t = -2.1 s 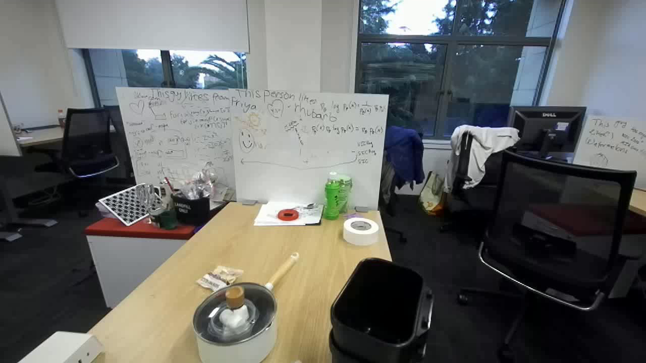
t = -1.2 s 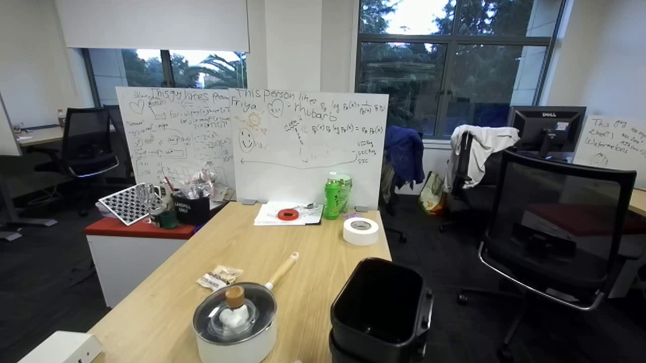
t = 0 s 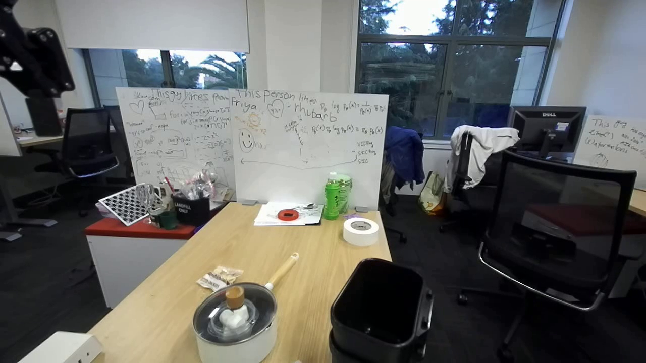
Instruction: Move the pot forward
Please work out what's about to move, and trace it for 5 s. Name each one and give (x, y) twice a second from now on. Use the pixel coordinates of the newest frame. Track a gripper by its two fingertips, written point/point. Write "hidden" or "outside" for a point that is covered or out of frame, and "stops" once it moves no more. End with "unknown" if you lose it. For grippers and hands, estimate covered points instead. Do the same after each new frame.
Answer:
gripper: outside/(52, 135) outside/(86, 150) (104, 194)/(171, 183) (137, 196)/(197, 188) (137, 196)/(197, 188) (150, 195)/(200, 196) (234, 214)/(272, 215) (263, 240)/(298, 242) (263, 238)/(298, 240) (250, 246)/(283, 248) (240, 259)/(272, 261)

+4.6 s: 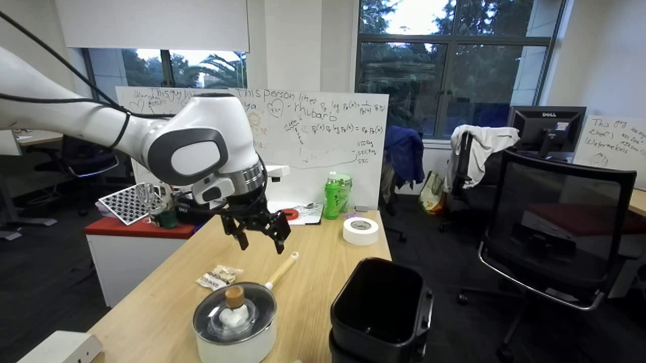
gripper: (247, 249)/(280, 252) (241, 262)/(272, 264) (249, 275)/(280, 277) (249, 279)/(280, 280) (252, 282)/(278, 281) (259, 281)/(270, 281) (265, 280)/(266, 280) (270, 289)/(270, 289) (270, 293)/(270, 293) (264, 293)/(264, 293) (263, 290)/(263, 290)

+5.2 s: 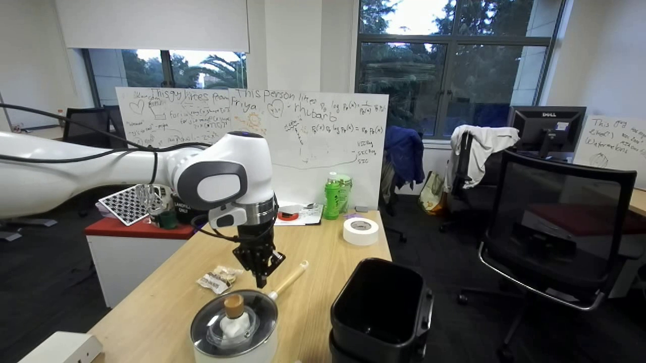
gripper: (262, 286)/(262, 287) (261, 288)/(261, 288) (256, 288)/(256, 288) (262, 292)/(262, 292) (266, 297)/(267, 297) (265, 295)/(265, 295) (276, 303)/(276, 303) (268, 301)/(268, 301) (256, 296)/(265, 300) (263, 287)/(287, 299) (264, 290)/(293, 305)

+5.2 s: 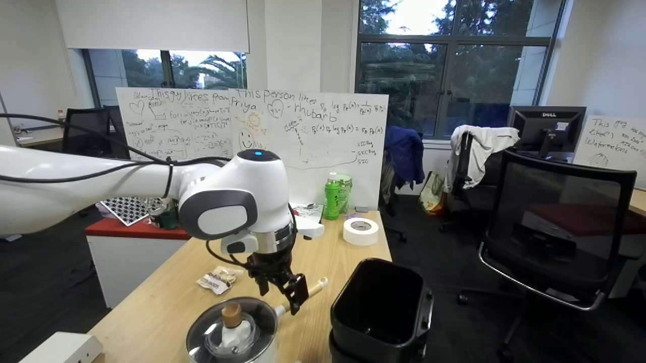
white pot with glass lid and wooden handle: (236, 339) (235, 340) (233, 342) (233, 346) (236, 349) (232, 339) (229, 328) (226, 319) (239, 321) (252, 323) (251, 332)
gripper: (265, 295)/(294, 311) (264, 301)/(293, 318) (264, 308)/(288, 322) (270, 318)/(279, 323) (271, 319)/(278, 323) (264, 314)/(271, 318) (254, 299)/(262, 301) (246, 285)/(253, 286) (247, 297)/(256, 296) stops

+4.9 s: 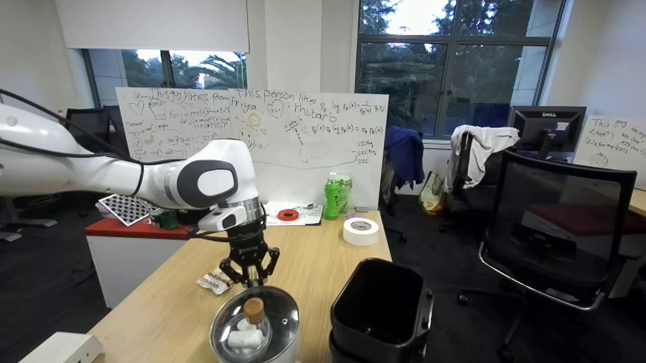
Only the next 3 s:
white pot with glass lid and wooden handle: (255, 329) (220, 351) (189, 361) (167, 362) (159, 362) stops
gripper: (253, 296)/(262, 293) (225, 311)/(236, 309) (182, 342)/(195, 339) (162, 353)/(176, 351) (144, 359)/(171, 355) (124, 347)/(181, 341) (129, 333)/(188, 328)

